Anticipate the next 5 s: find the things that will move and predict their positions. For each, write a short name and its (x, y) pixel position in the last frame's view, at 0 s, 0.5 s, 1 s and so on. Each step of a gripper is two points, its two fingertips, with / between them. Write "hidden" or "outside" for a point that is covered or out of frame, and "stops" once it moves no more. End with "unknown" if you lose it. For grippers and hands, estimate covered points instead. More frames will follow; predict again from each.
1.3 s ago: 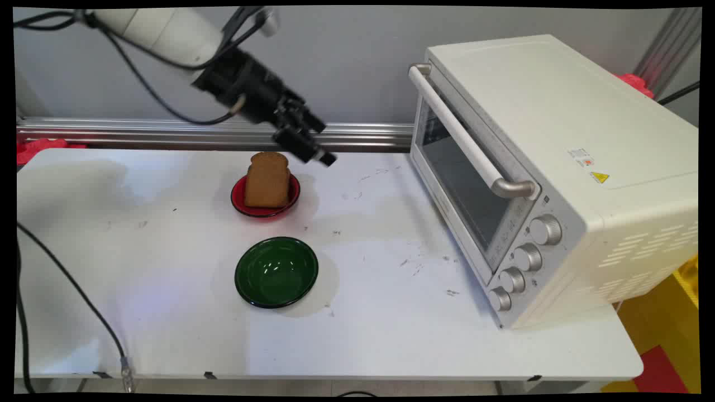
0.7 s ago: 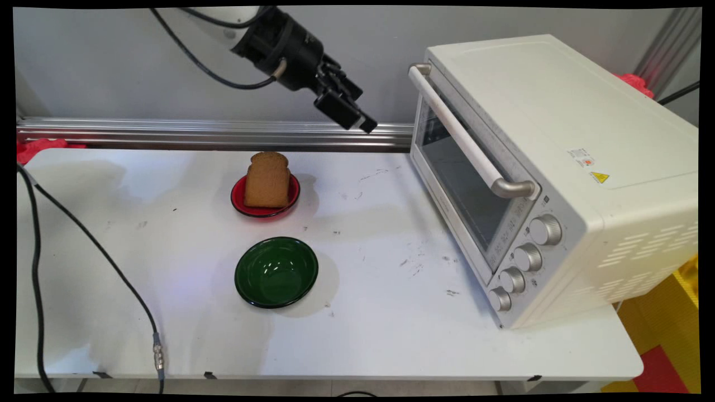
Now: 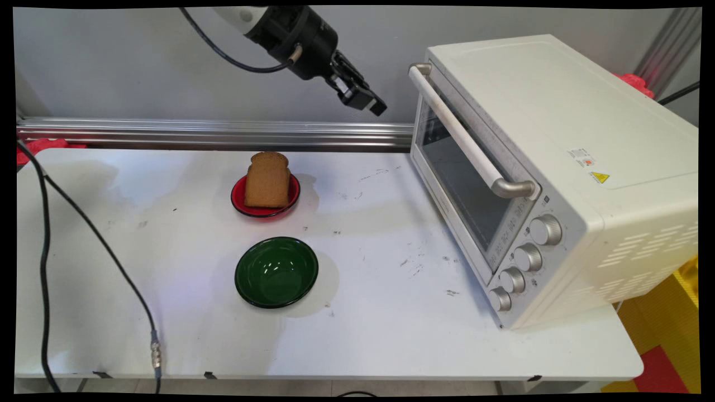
white toaster oven door: (466, 166) (466, 166) (466, 166) (466, 166) (466, 166) (466, 166) (462, 168) (449, 173) (432, 179) (418, 187) (409, 192)
black robot gripper: (382, 111)/(371, 96) (402, 104)/(394, 95) (432, 93)/(425, 87) (455, 92)/(447, 85) (463, 102)/(455, 93) (464, 110)/(457, 101) (456, 120)/(449, 110) (433, 135)/(427, 124) (404, 150)/(399, 138) (379, 162)/(375, 151) (366, 173)/(361, 161)

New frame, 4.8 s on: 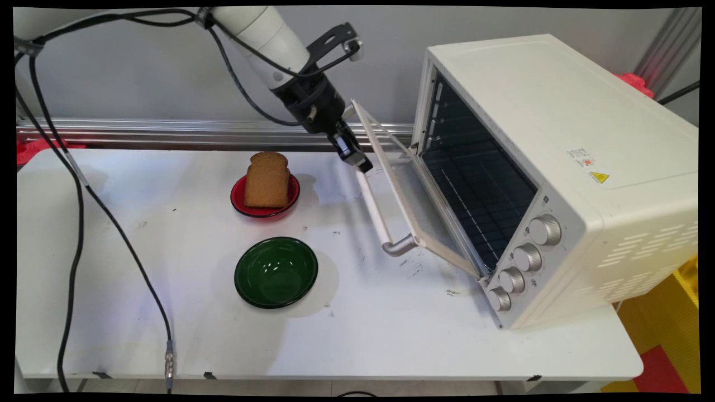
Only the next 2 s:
white toaster oven door: (411, 191) (407, 194) (404, 199) (401, 204) (399, 209)
black robot gripper: (368, 169)/(363, 157) (363, 179)/(359, 167) (360, 188)/(355, 176) (355, 197)/(351, 185) (351, 204)/(347, 192)

